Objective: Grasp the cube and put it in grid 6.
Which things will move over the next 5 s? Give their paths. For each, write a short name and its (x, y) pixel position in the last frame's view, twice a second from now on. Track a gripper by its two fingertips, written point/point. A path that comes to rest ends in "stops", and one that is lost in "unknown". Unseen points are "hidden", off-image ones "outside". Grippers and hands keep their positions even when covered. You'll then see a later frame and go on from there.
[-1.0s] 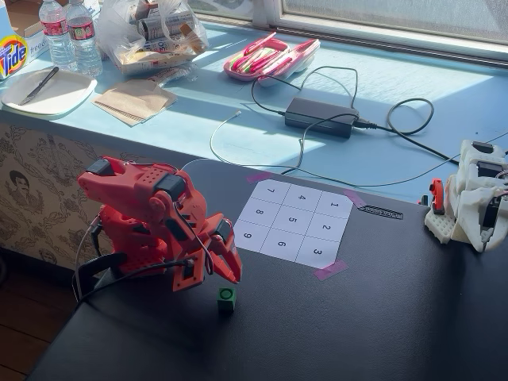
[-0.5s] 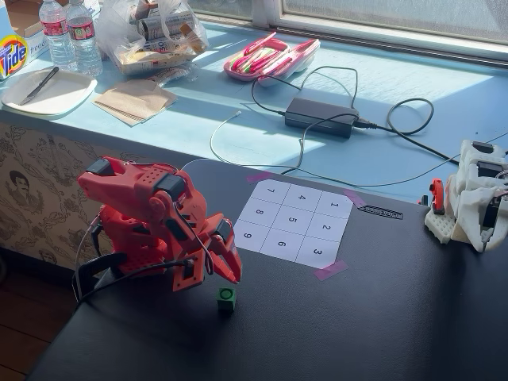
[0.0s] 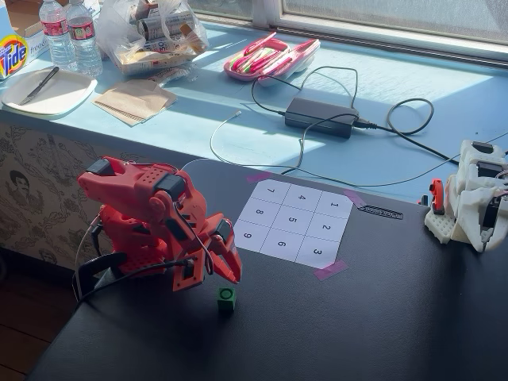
green cube: (226, 299) (226, 299) (226, 299) (226, 299) (226, 299) (226, 299) (226, 299) (228, 287) (250, 232) (266, 226) (281, 232)
red robot gripper: (235, 283)/(240, 281) (235, 283)/(240, 281) (235, 273)/(240, 271) (231, 268)/(241, 265) (210, 281)/(245, 276) (211, 296)/(248, 291) (215, 300)/(243, 295) (221, 290)/(236, 285) (246, 238)/(253, 228) (262, 233)/(268, 222) (276, 239)/(284, 228)

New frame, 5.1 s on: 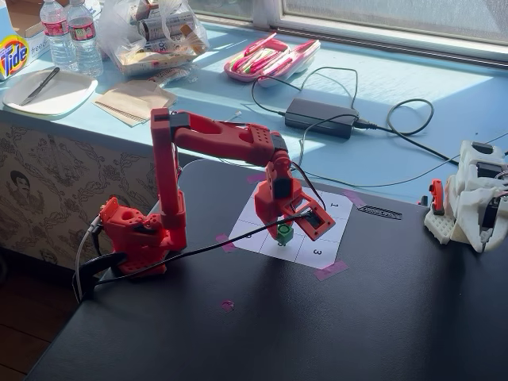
red robot gripper: (279, 240)/(287, 229) (280, 240)/(292, 222) (283, 223)/(294, 205) (247, 271)/(253, 266) (226, 289)/(231, 287) (225, 290)/(230, 288) (227, 290)/(232, 287) (232, 287)/(236, 285) stops

